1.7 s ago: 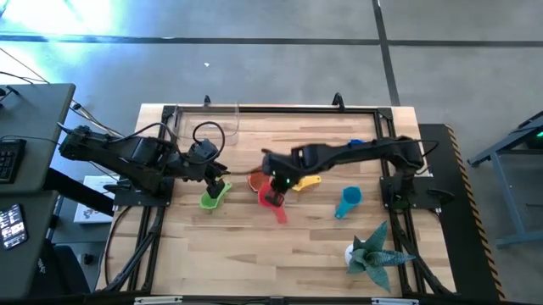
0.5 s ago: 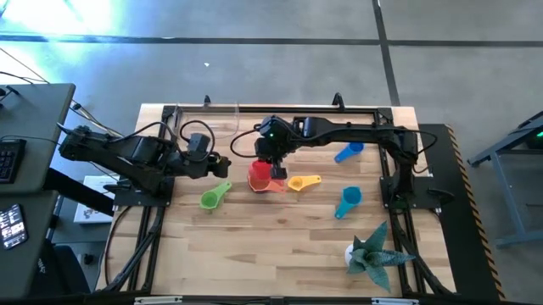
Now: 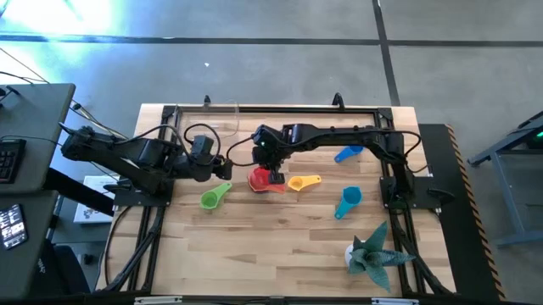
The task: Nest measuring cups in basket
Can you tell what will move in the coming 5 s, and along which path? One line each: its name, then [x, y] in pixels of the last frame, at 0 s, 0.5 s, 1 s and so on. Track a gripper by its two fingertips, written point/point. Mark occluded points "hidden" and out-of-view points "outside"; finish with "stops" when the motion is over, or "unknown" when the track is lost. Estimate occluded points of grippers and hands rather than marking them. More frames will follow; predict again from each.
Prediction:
robot's right gripper: [261, 168]/[261, 168] [262, 170]/[262, 170] [263, 170]/[262, 169] [266, 167]/[266, 165] [281, 167]/[282, 165] [283, 177]/[284, 175] [282, 186]/[284, 184] [285, 185]/[287, 183] [300, 184]/[302, 181] [315, 177]/[317, 175] [348, 175]/[351, 174]

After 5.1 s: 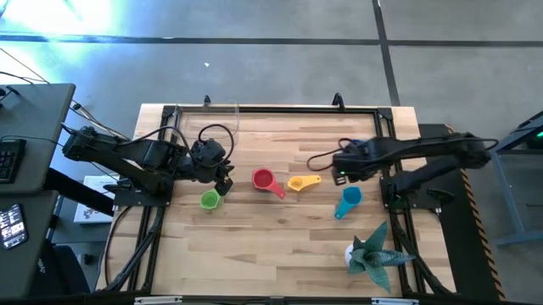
teal measuring cup: [349, 201] [349, 201] [349, 201] [349, 201] [348, 201] [347, 201] [332, 192] [317, 158] [321, 139] stops
robot's left gripper: [231, 163]/[234, 167] [231, 162]/[234, 166] [231, 161]/[234, 165] [231, 161]/[234, 165] [231, 161]/[234, 165] [231, 161]/[234, 165] [236, 160]/[240, 163] [245, 159]/[249, 162] [251, 167]/[255, 169] [249, 165]/[254, 167] [252, 171]/[257, 172]
robot's right gripper: [352, 175]/[355, 175] [357, 185]/[362, 185] [358, 189]/[364, 189] [358, 194]/[365, 193] [357, 196]/[363, 195] [359, 194]/[359, 194] [343, 183]/[343, 183] [329, 149]/[329, 149] [331, 129]/[331, 129] stops

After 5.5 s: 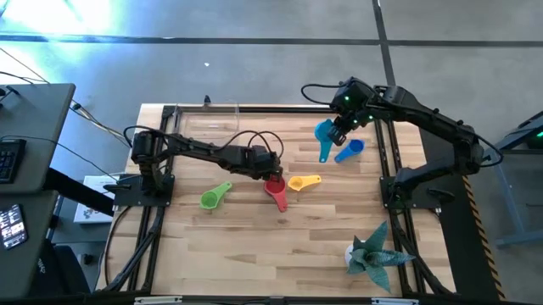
teal measuring cup: [324, 138] [322, 142] [300, 161] [280, 182] [279, 191] stops
robot's left gripper: [264, 173]/[268, 173] [266, 174]/[271, 176] [258, 157]/[262, 160] [248, 148]/[252, 151] [243, 150]/[246, 153] [242, 150]/[246, 153] [242, 150]/[246, 153] [242, 150]/[246, 153] [243, 154]/[246, 158] [242, 155]/[245, 160] [237, 150]/[240, 154]
robot's right gripper: [333, 126]/[333, 126] [330, 130]/[330, 130] [307, 148]/[307, 148] [285, 170]/[285, 170] [283, 178]/[283, 178] [284, 179]/[284, 179] [284, 180]/[285, 178] [295, 181]/[297, 178] [319, 170]/[321, 167] [327, 149]/[330, 147] [334, 134]/[337, 133]

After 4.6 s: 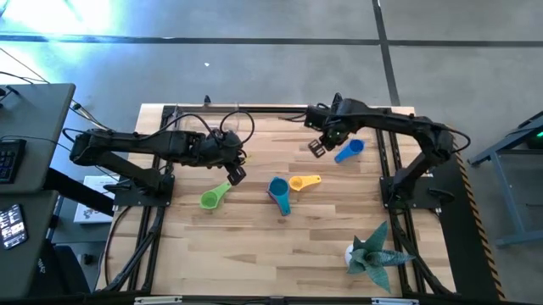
robot's left gripper: [242, 154]/[245, 158] [235, 148]/[238, 152] [225, 143]/[228, 147] [209, 149]/[213, 153] [199, 171]/[202, 175] [195, 181]/[198, 185] [200, 185]/[204, 190] [199, 192]/[202, 197] [203, 192]/[206, 196] [205, 190]/[207, 193] [208, 193]/[208, 193]
robot's right gripper: [329, 146]/[332, 143] [335, 133]/[338, 131] [336, 131]/[339, 130] [335, 146]/[338, 145] [332, 144]/[335, 143] [331, 143]/[333, 141] [328, 141]/[331, 139] stops

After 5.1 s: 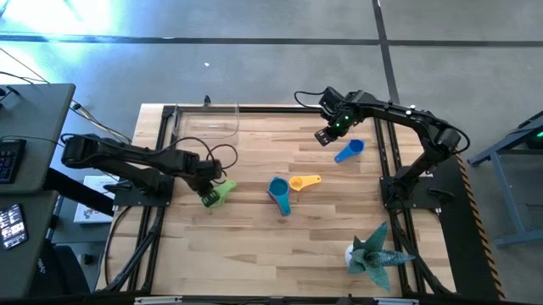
green measuring cup: [219, 194] [223, 192] [227, 190] [238, 178] [254, 167] [264, 170] [274, 178] [279, 186] [280, 191] stops
robot's left gripper: [210, 193]/[210, 193] [219, 187]/[219, 188] [223, 182]/[223, 182] [235, 169]/[235, 169] [255, 153]/[255, 153] [265, 159]/[265, 159] [277, 170]/[277, 170] [285, 176]/[284, 176] [285, 182]/[285, 182] stops
robot's right gripper: [327, 140]/[330, 138] [327, 140]/[329, 138] [326, 139]/[329, 138] [325, 139]/[328, 137] [315, 140]/[318, 139] [302, 125]/[306, 124] [302, 131]/[305, 131] [303, 132]/[307, 132] [303, 132]/[307, 131] [303, 137]/[307, 136] [303, 137]/[307, 136]

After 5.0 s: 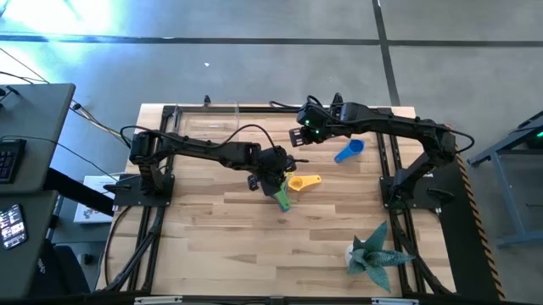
blue measuring cup: [350, 150] [350, 150] [350, 150] [350, 150] [350, 150] [350, 150] [350, 150] [350, 150] [350, 150] [348, 150] [331, 149]
robot's left gripper: [284, 181]/[284, 181] [280, 179]/[278, 180] [279, 168]/[278, 169] [258, 156]/[258, 156] [241, 140]/[241, 140] [227, 122]/[227, 123] [225, 120]/[225, 120] [225, 120]/[225, 120] [223, 118]/[223, 118] stops
robot's right gripper: [303, 137]/[307, 136] [303, 137]/[307, 136] [304, 137]/[307, 136] [330, 140]/[334, 139] [341, 139]/[345, 140] [346, 148]/[349, 149] [347, 144]/[350, 146] [349, 140]/[352, 142] [349, 143]/[352, 145] [350, 143]/[351, 143] [329, 143]/[329, 143]

